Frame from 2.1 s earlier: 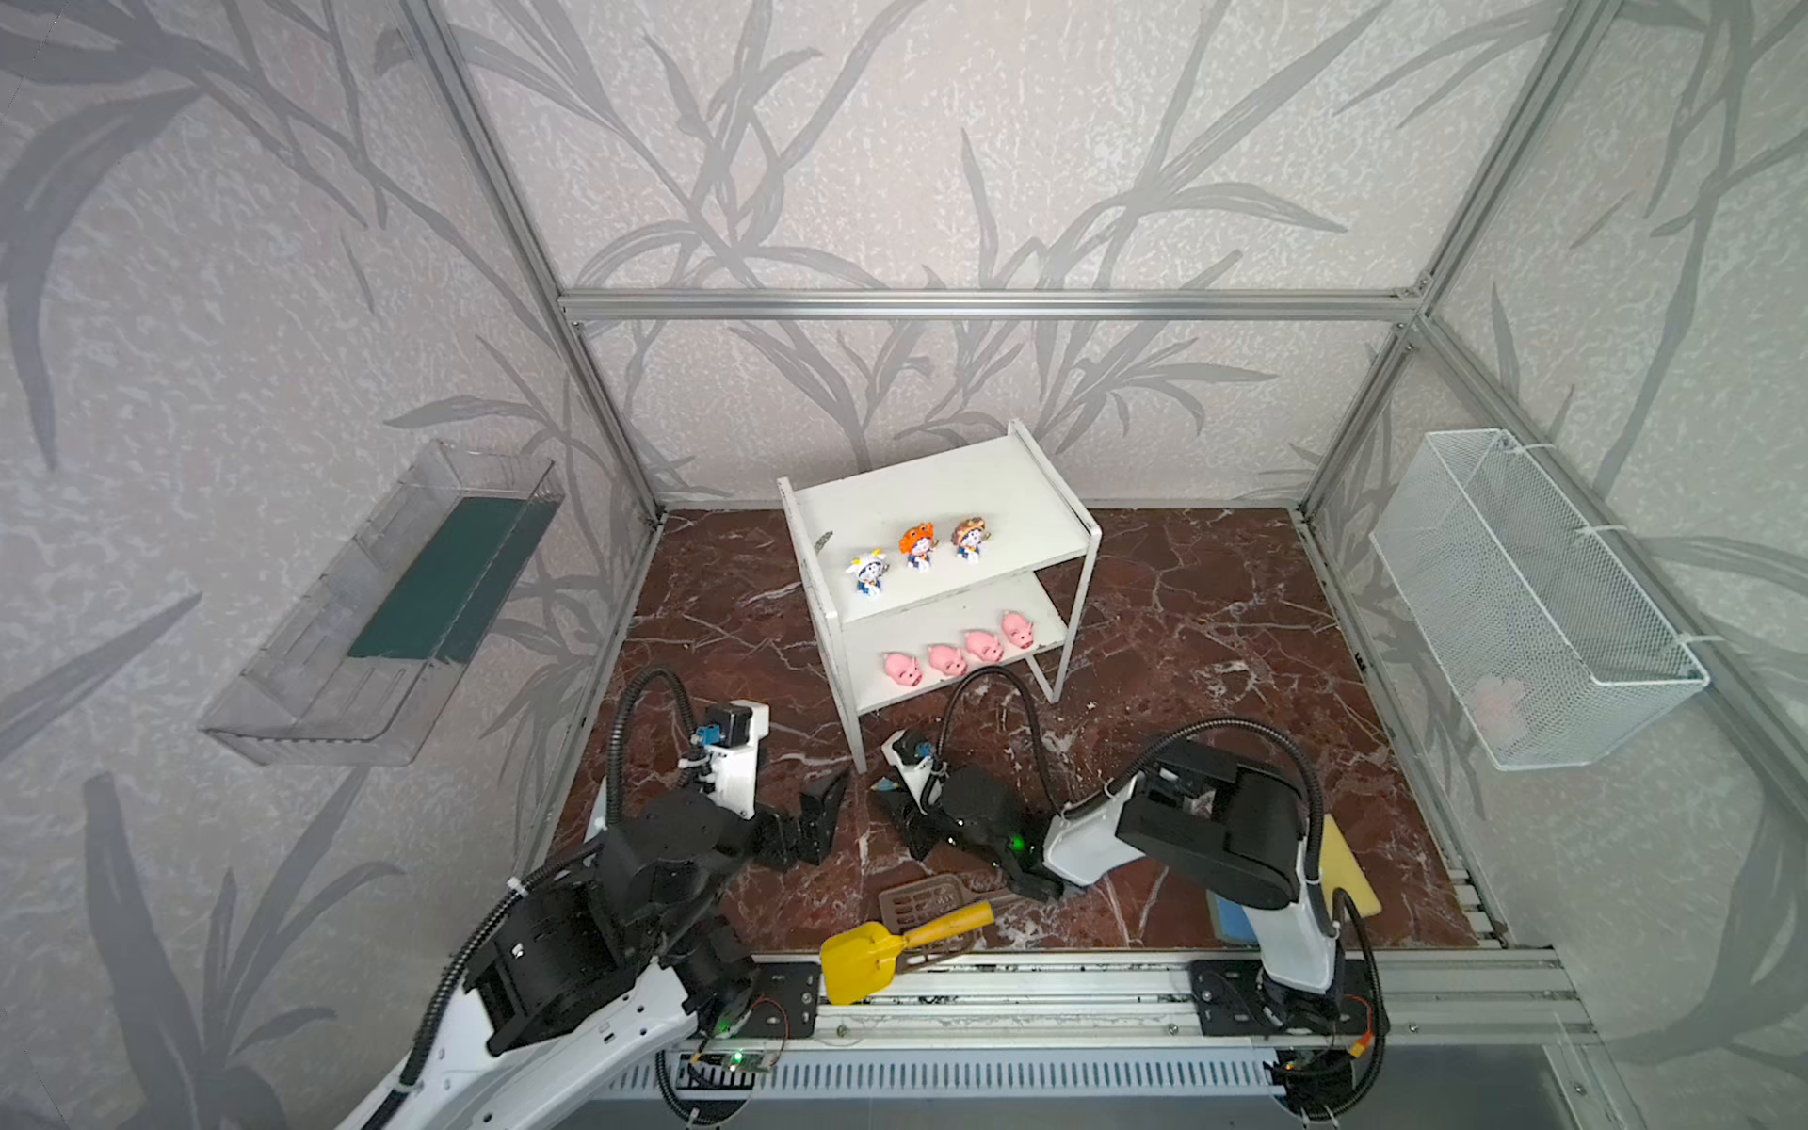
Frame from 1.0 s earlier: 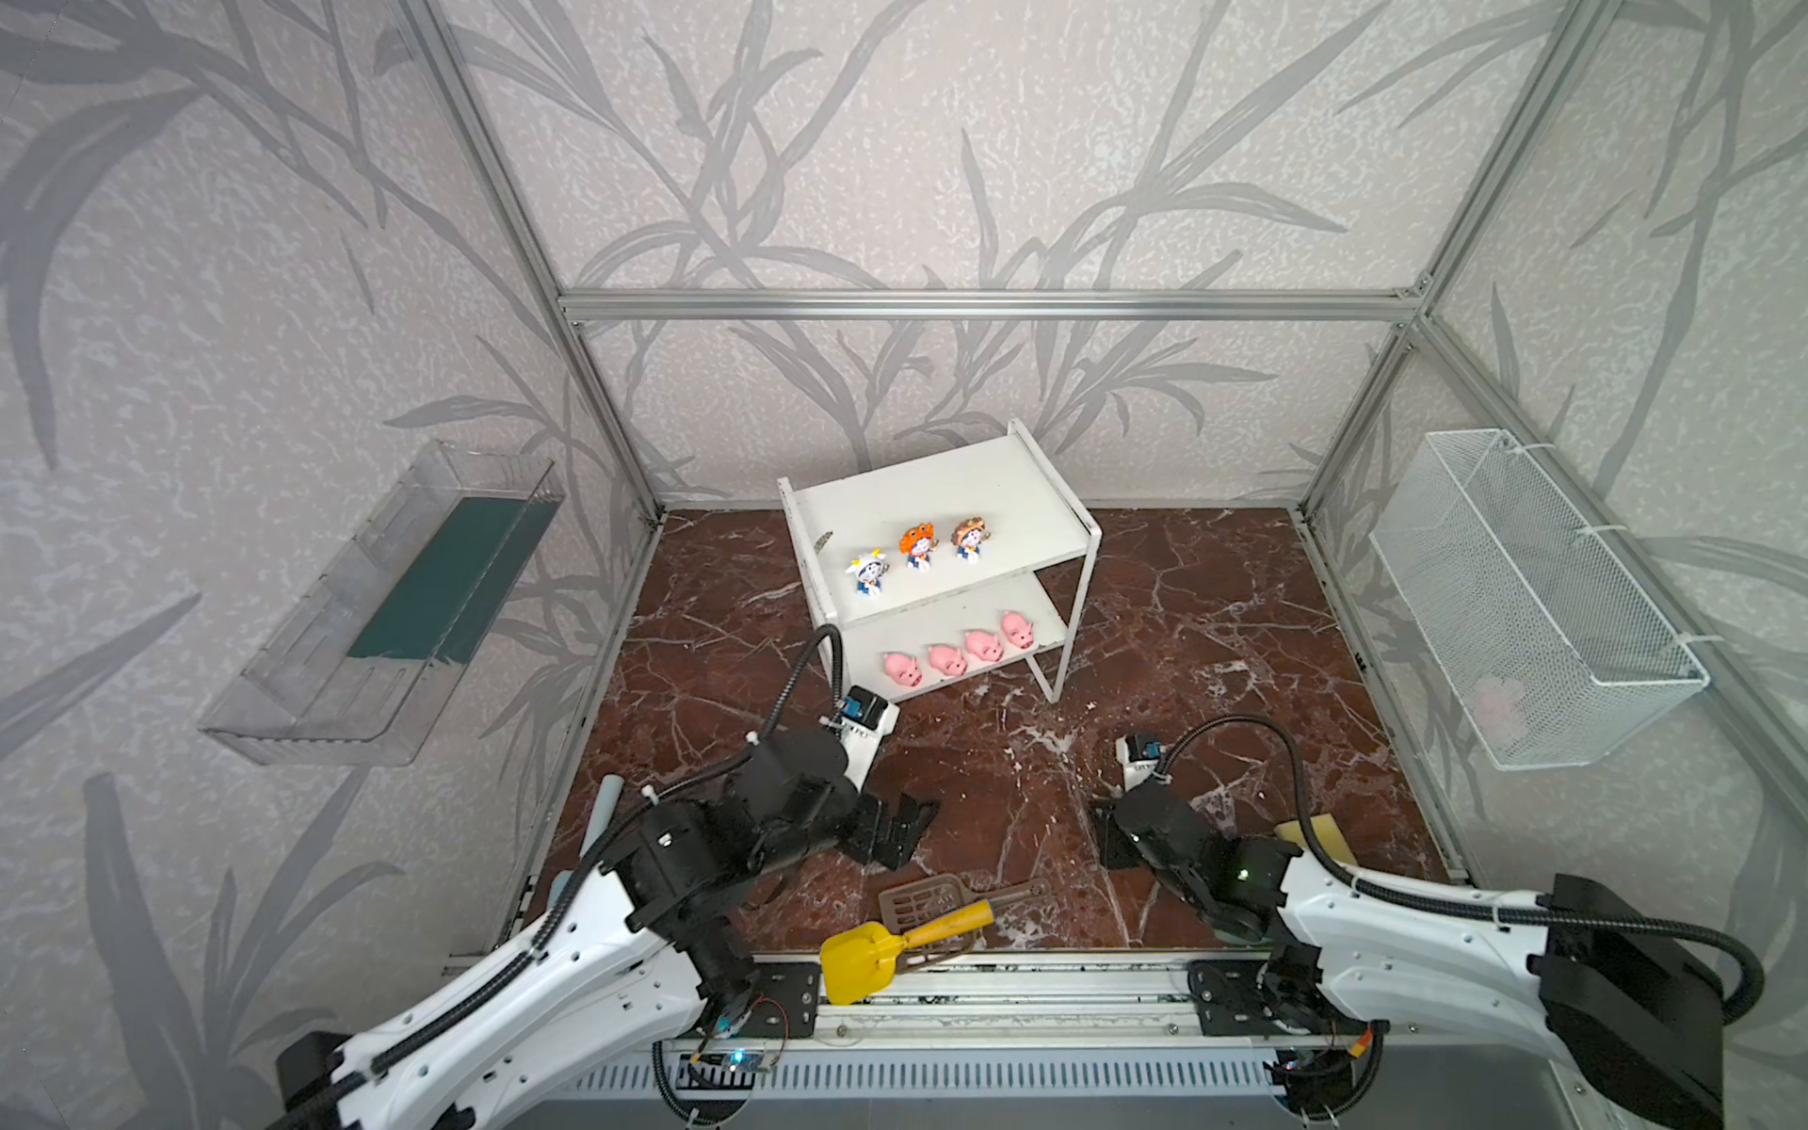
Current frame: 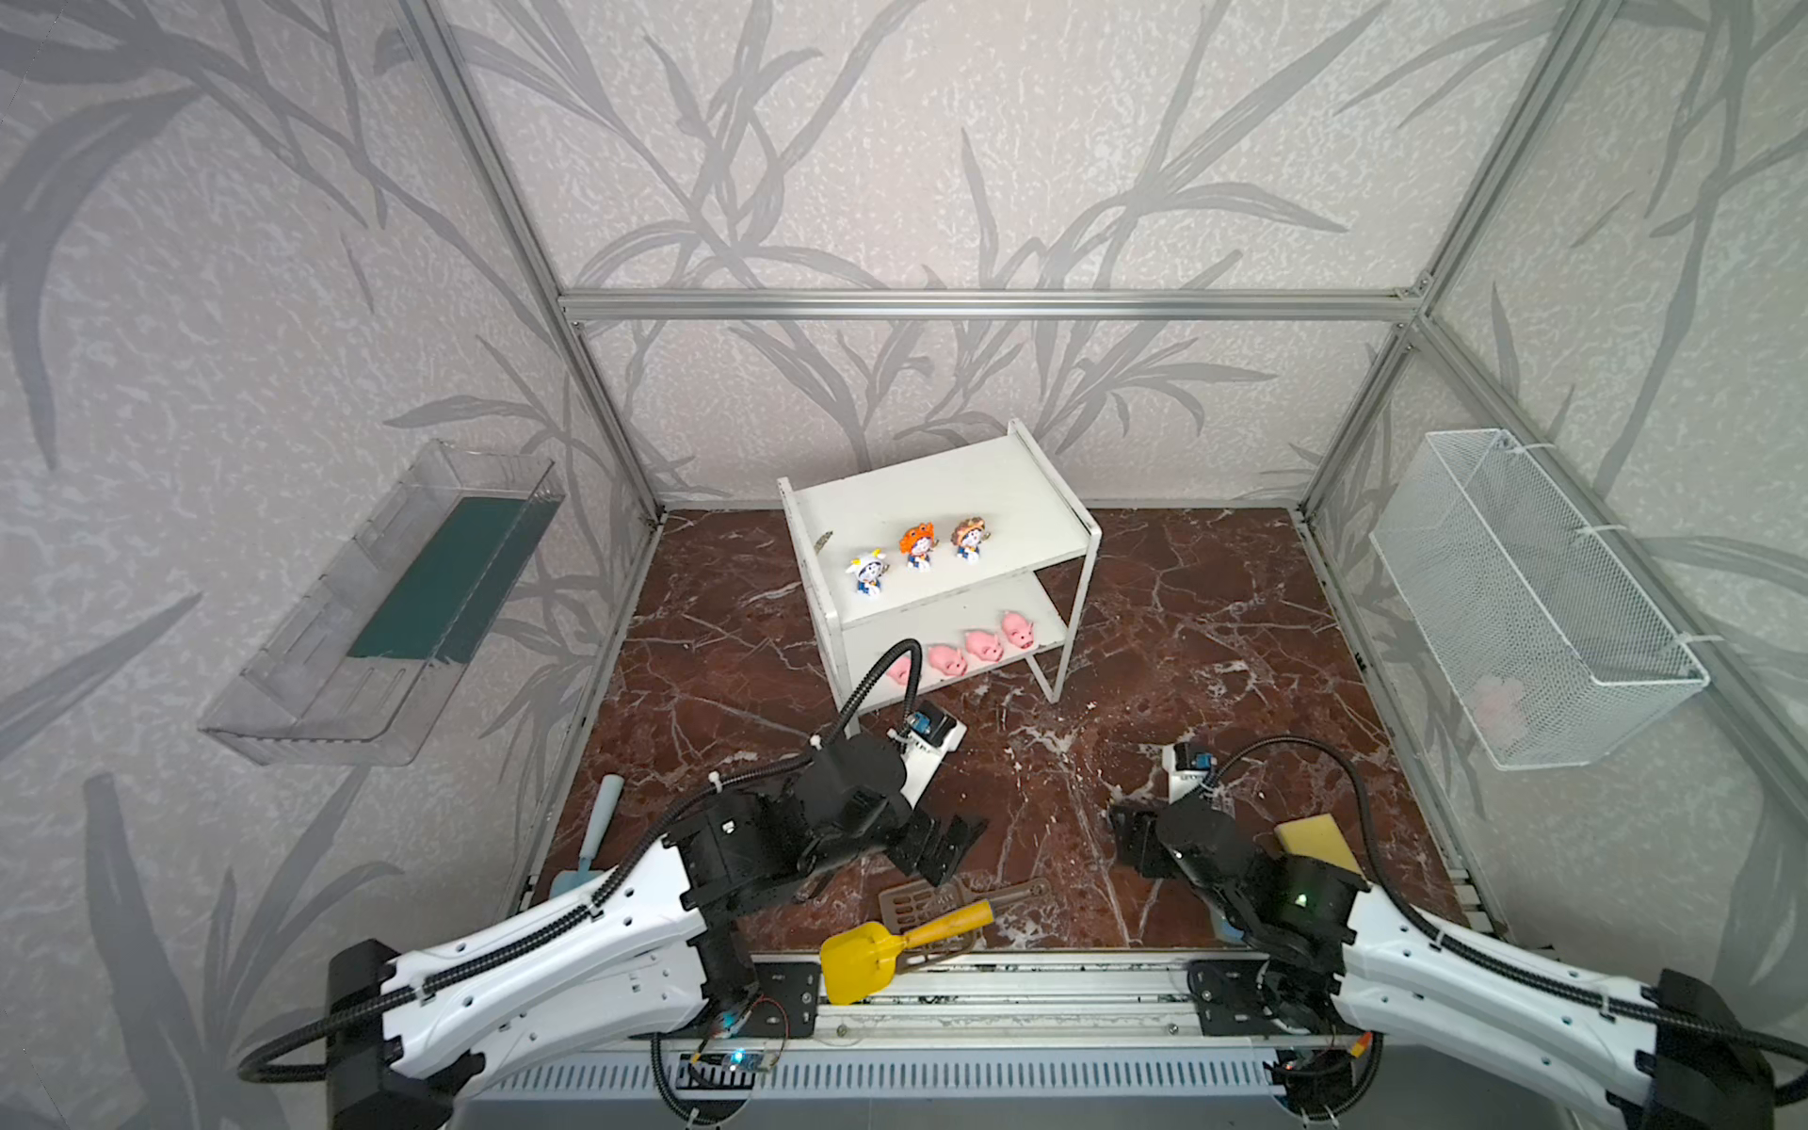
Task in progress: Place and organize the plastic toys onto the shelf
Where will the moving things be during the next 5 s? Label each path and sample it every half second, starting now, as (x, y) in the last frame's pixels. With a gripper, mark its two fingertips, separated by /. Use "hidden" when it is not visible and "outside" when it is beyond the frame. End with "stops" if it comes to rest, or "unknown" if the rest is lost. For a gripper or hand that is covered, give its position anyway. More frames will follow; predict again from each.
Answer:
teal-haired figurine: hidden (1119, 819) (1096, 816) (1082, 828) (1079, 828) hidden hidden hidden (1113, 802) (1082, 800) (1069, 799)
robot's right gripper: (1114, 808)/(1161, 811) (1138, 815)/(1190, 823) (1116, 819)/(1165, 822) (1090, 799)/(1137, 791) (1080, 824)/(1125, 808) (1079, 829)/(1125, 813) (1100, 814)/(1152, 803) (1110, 799)/(1165, 792) (1135, 795)/(1191, 793) (1094, 799)/(1146, 793) (1076, 764)/(1126, 753)

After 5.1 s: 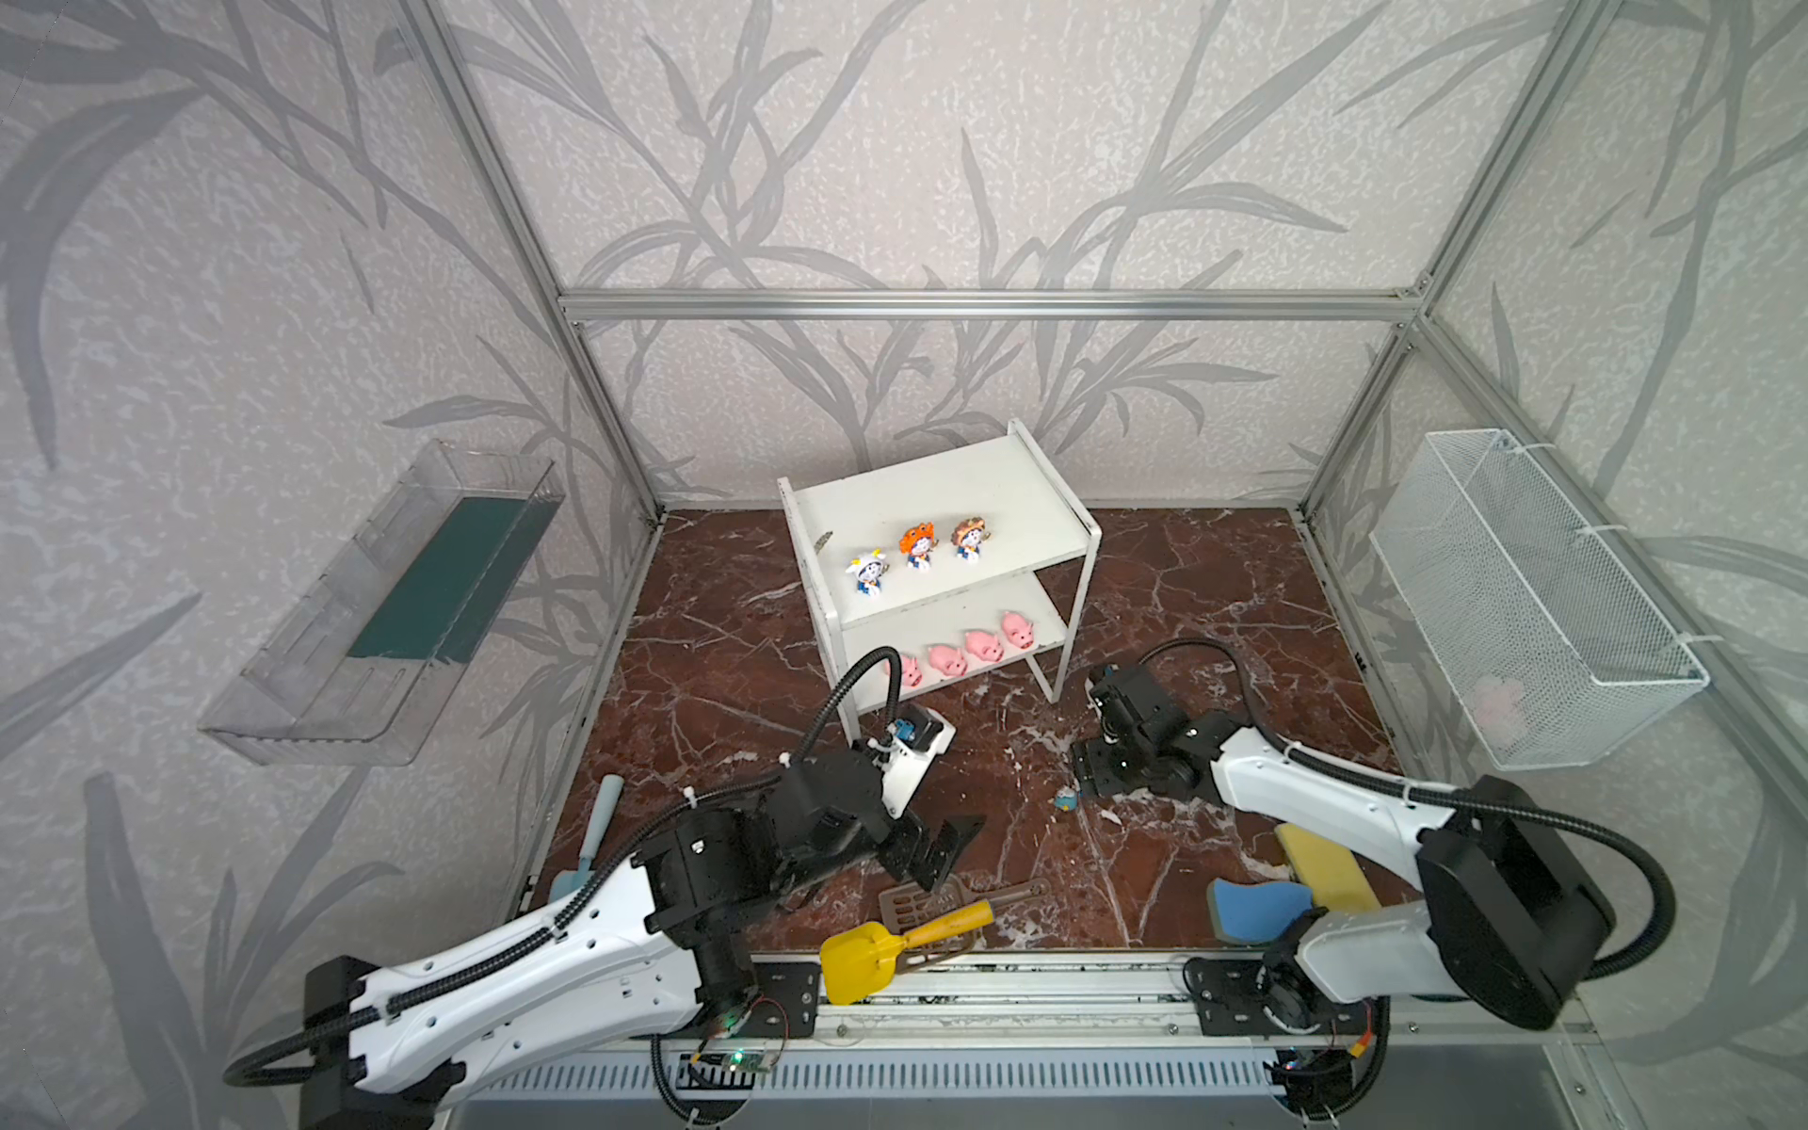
robot's right gripper: (1076, 765)/(1126, 754) (1071, 784)/(1118, 770) (1069, 816)/(1116, 797) (1076, 807)/(1123, 788) (1037, 820)/(1076, 792) (1063, 854)/(1104, 825) (1081, 858)/(1126, 832) (1086, 826)/(1134, 808) (1069, 787)/(1117, 770) (1066, 778)/(1110, 765) (1047, 792)/(1087, 783)

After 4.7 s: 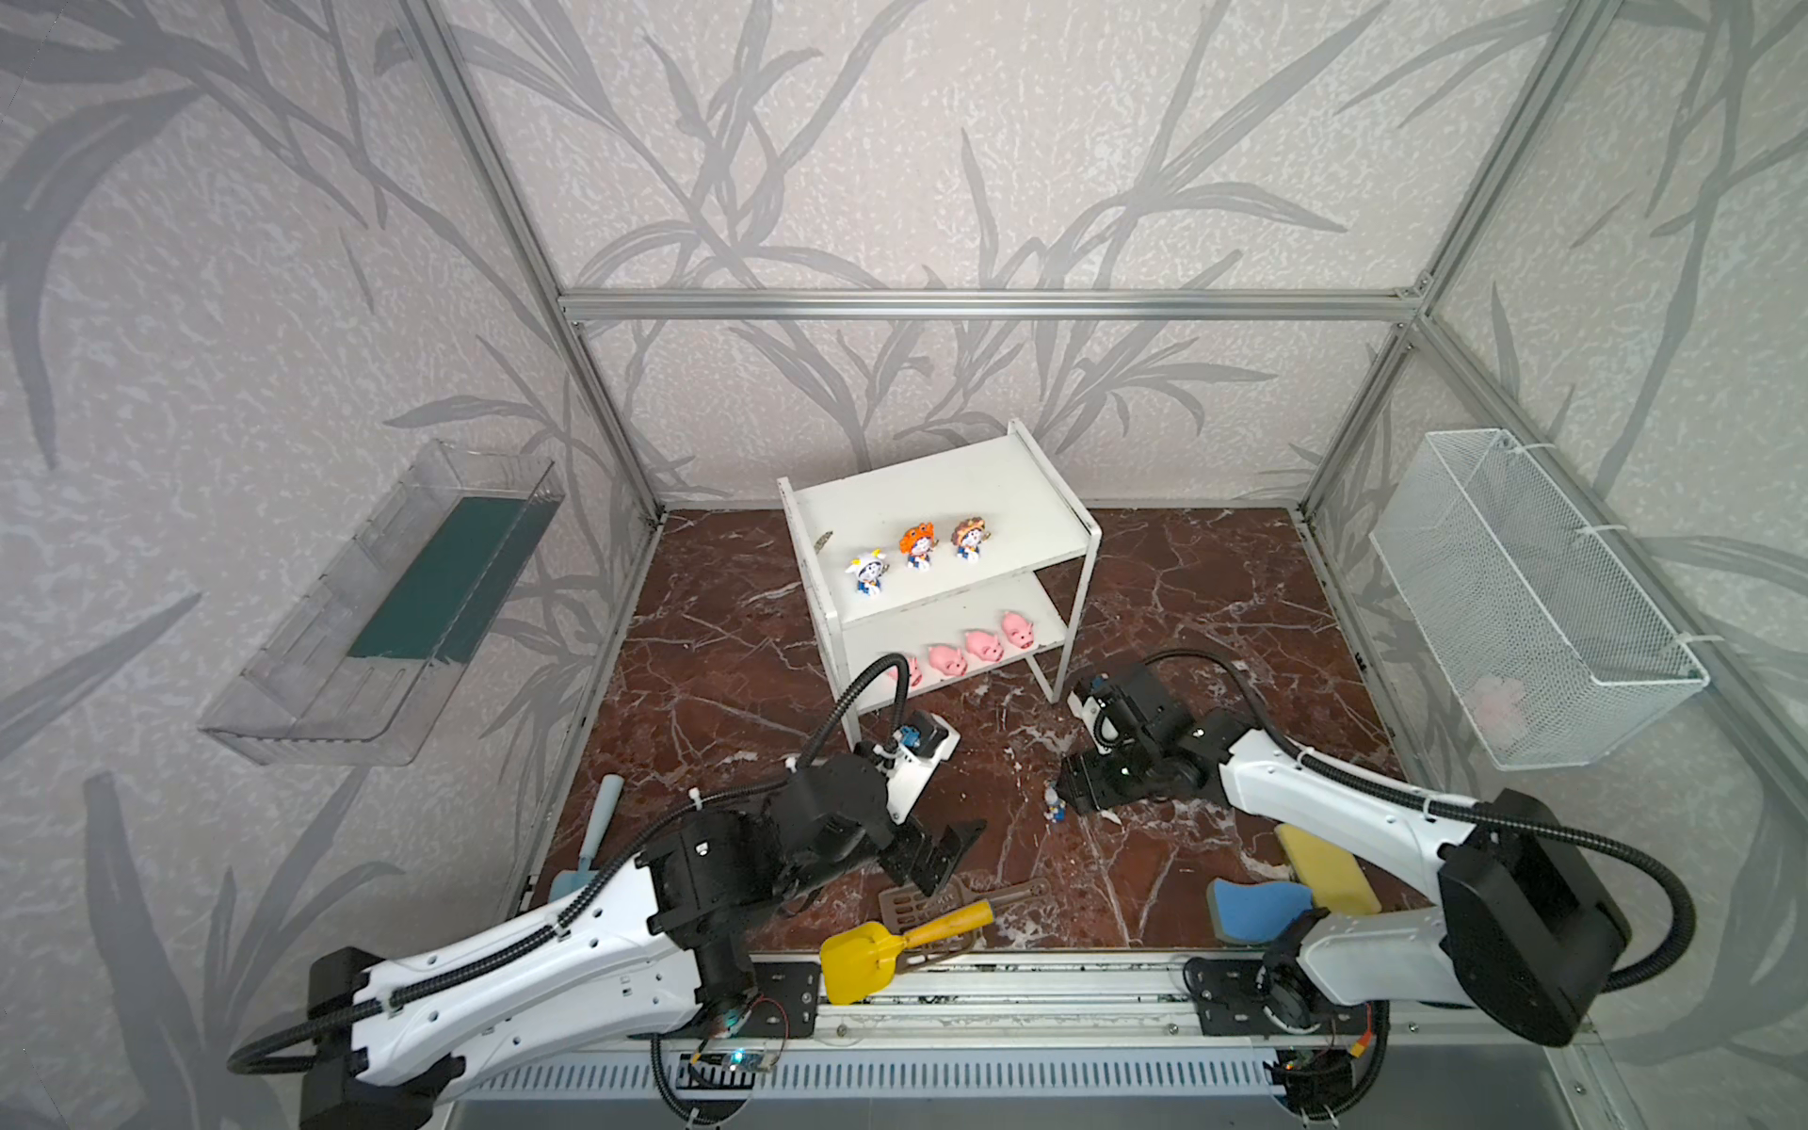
teal-haired figurine: (1057, 808) hidden hidden hidden hidden hidden hidden (1033, 536) (1028, 528) stops
robot's left gripper: (927, 762)/(985, 825) (932, 769)/(988, 832) (932, 769)/(988, 833) (931, 769)/(988, 833) (922, 768)/(978, 834) (897, 748)/(953, 821) (875, 722)/(933, 796) (887, 692)/(948, 769) (897, 669)/(960, 747) stops
robot's right gripper: (1058, 789)/(1100, 778) (1041, 797)/(1080, 788) (1037, 804)/(1068, 795) (1042, 797)/(1061, 792) (1044, 787)/(1059, 778) (1051, 747)/(1063, 728) (1024, 587)/(1038, 567) (1016, 540)/(1029, 521) (1013, 523)/(1026, 506) stops

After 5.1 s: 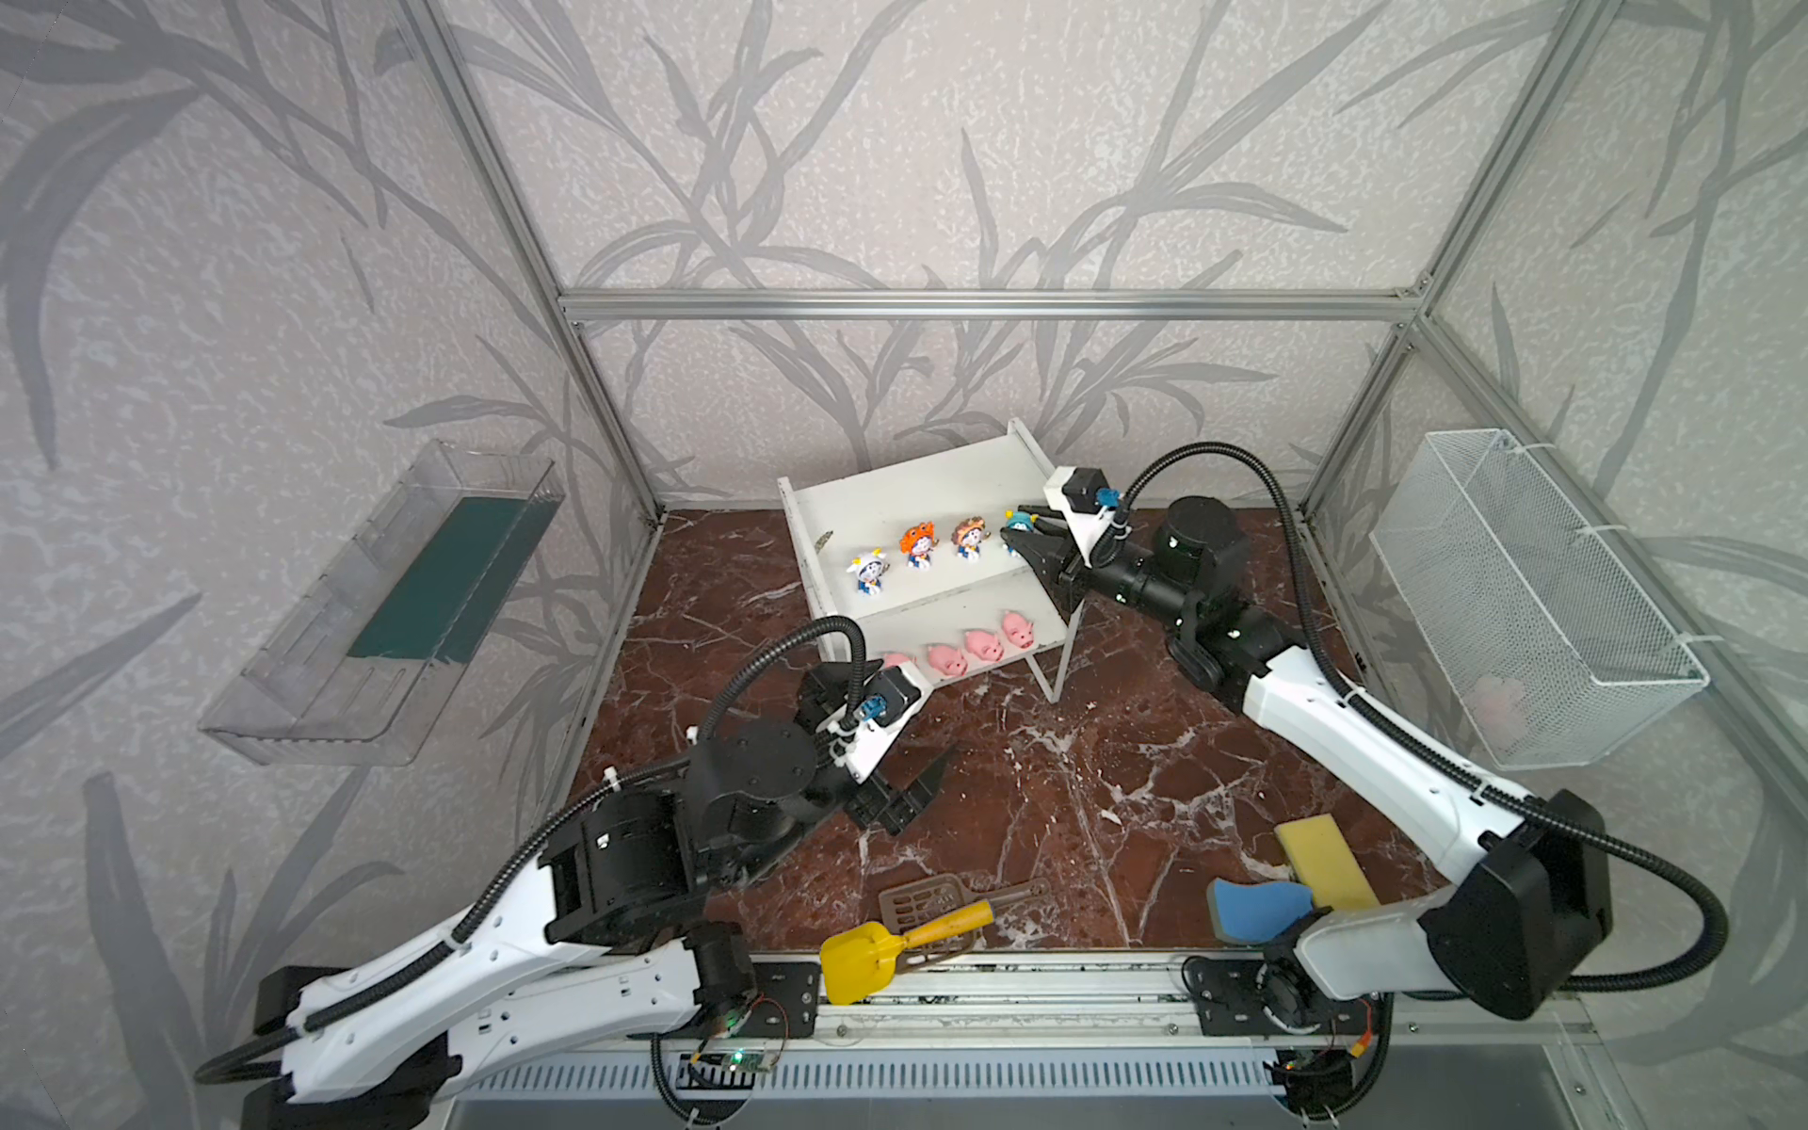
robot's left gripper: (887, 666)/(953, 744) (884, 668)/(950, 747) (886, 671)/(951, 750) (888, 672)/(952, 751) (889, 673)/(953, 753) (883, 676)/(947, 756) (809, 627)/(884, 714) (888, 544)/(953, 620) (894, 513)/(949, 566) (908, 522)/(947, 559) (908, 526)/(938, 554)
robot's right gripper: (1005, 528)/(1018, 511) (1001, 524)/(1014, 507) (998, 527)/(1015, 505) (1004, 531)/(1025, 504) (1017, 536)/(1054, 495) (1014, 543)/(1056, 491) (1039, 601)/(1080, 540) (1076, 698)/(1111, 627) (1112, 758)/(1151, 673) stops

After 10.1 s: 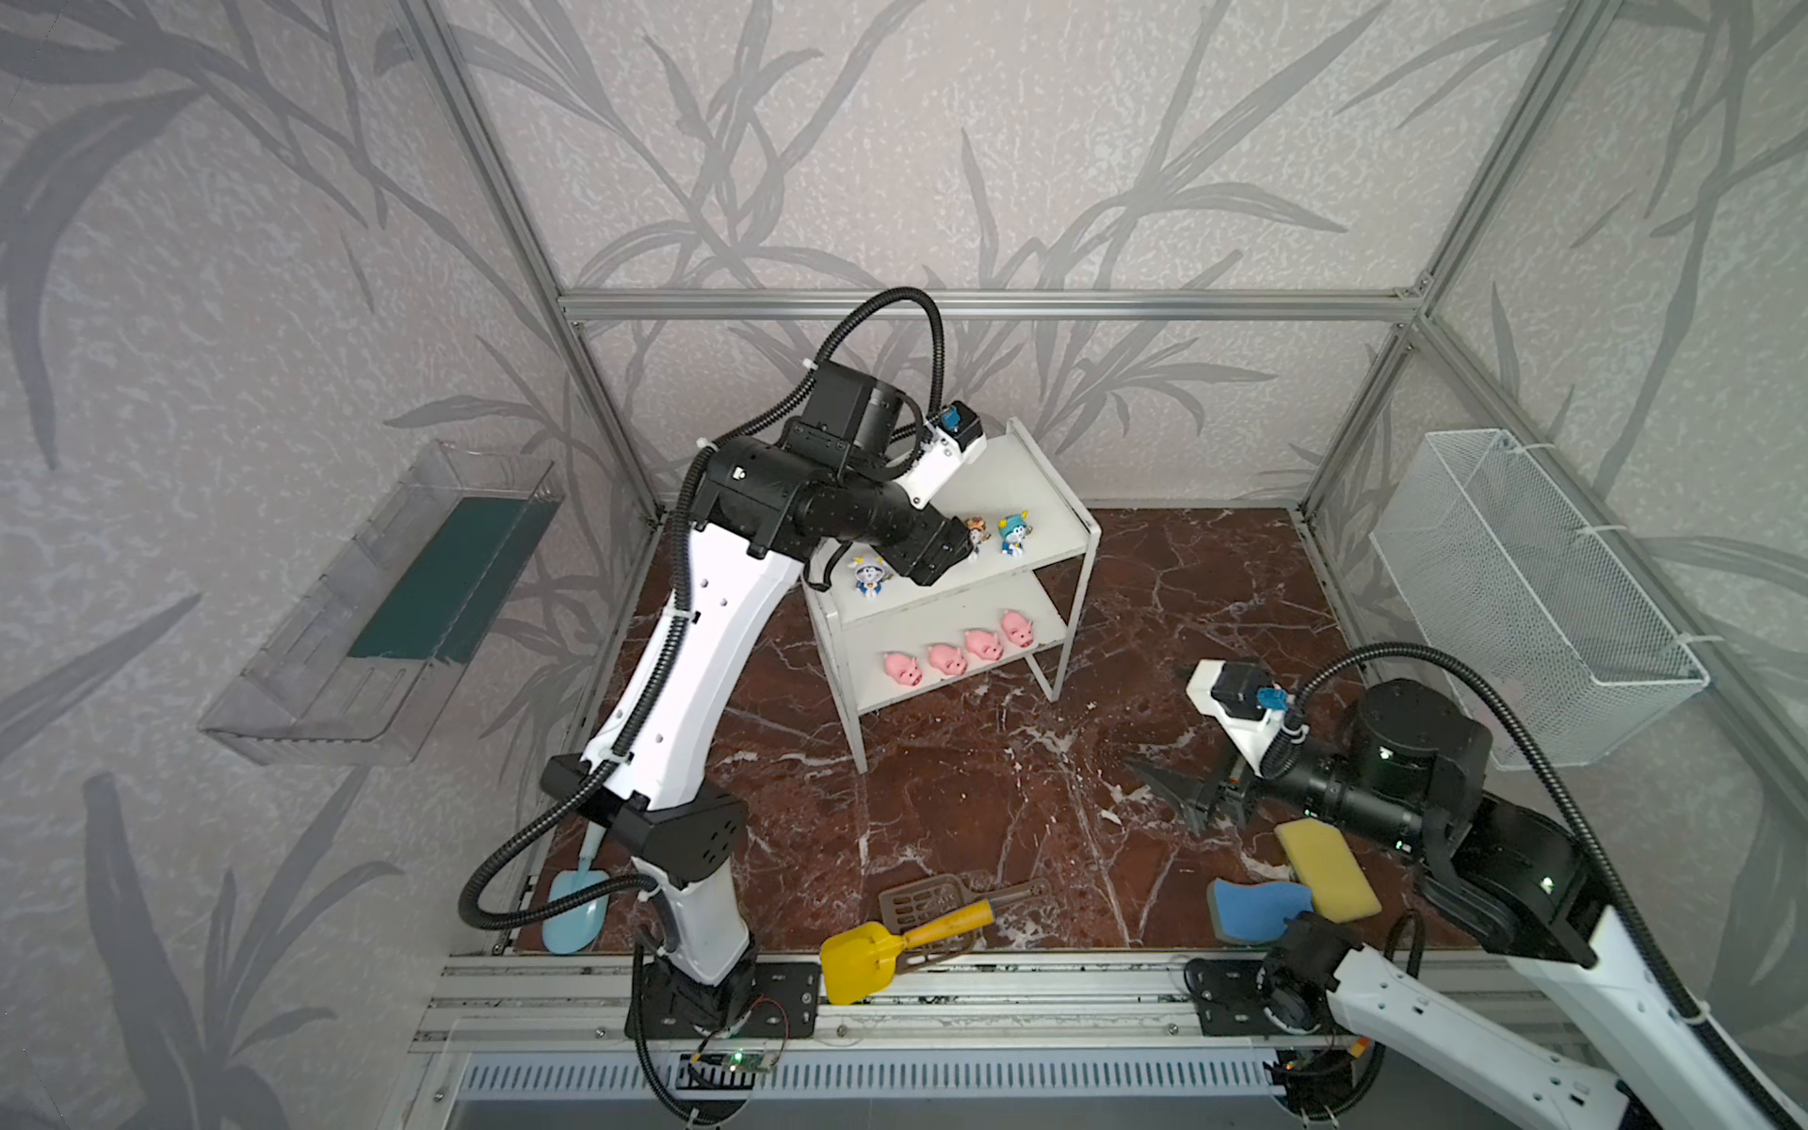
robot's left gripper: (928, 506)/(972, 549) (950, 513)/(979, 543) (959, 522)/(979, 543) (965, 527)/(982, 544) (967, 527)/(983, 545) (958, 520)/(986, 551) (925, 482)/(982, 543) (726, 542)/(821, 585) (642, 649)/(738, 645) (618, 708)/(695, 677) (666, 709)/(738, 685)
robot's right gripper: (1121, 757)/(1164, 673) (1122, 757)/(1165, 673) (1122, 757)/(1166, 672) (1124, 757)/(1168, 672) (1124, 757)/(1168, 672) (1123, 756)/(1167, 672) (1122, 751)/(1168, 669) (1136, 672)/(1208, 643) (1179, 666)/(1253, 655) (1183, 658)/(1251, 651) (1170, 659)/(1237, 651)

